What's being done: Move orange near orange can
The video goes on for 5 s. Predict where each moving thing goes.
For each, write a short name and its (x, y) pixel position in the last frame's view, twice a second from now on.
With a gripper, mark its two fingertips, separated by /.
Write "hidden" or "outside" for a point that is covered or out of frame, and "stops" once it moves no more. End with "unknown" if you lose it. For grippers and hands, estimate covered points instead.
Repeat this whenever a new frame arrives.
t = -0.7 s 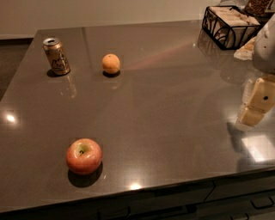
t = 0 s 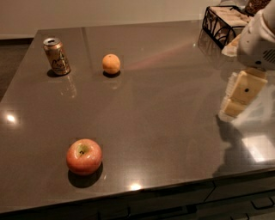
orange fruit: (111, 64) (111, 64) (111, 64) (111, 64) (111, 64) (111, 64) (111, 64) (111, 64) (111, 64) (111, 62) (102, 58)
robot gripper: (225, 117)/(230, 88) (196, 108)/(204, 81) (167, 99)/(179, 74) (142, 91)/(156, 67) (125, 87)/(142, 63) (109, 82)/(130, 58) (103, 77)/(127, 54) (100, 73)/(126, 52) (102, 70)/(122, 55) (104, 66)/(118, 57) (94, 62)/(108, 53)

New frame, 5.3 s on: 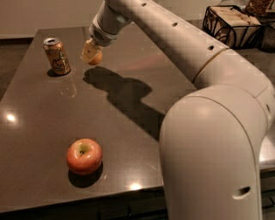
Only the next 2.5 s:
orange fruit: (93, 55) (82, 57) (70, 64) (71, 66) (74, 68) (75, 68)
robot gripper: (85, 59)/(100, 50) (74, 61)/(89, 52) (62, 69)/(77, 59) (63, 71)/(77, 61) (67, 74)/(80, 63) (69, 76)/(79, 61)

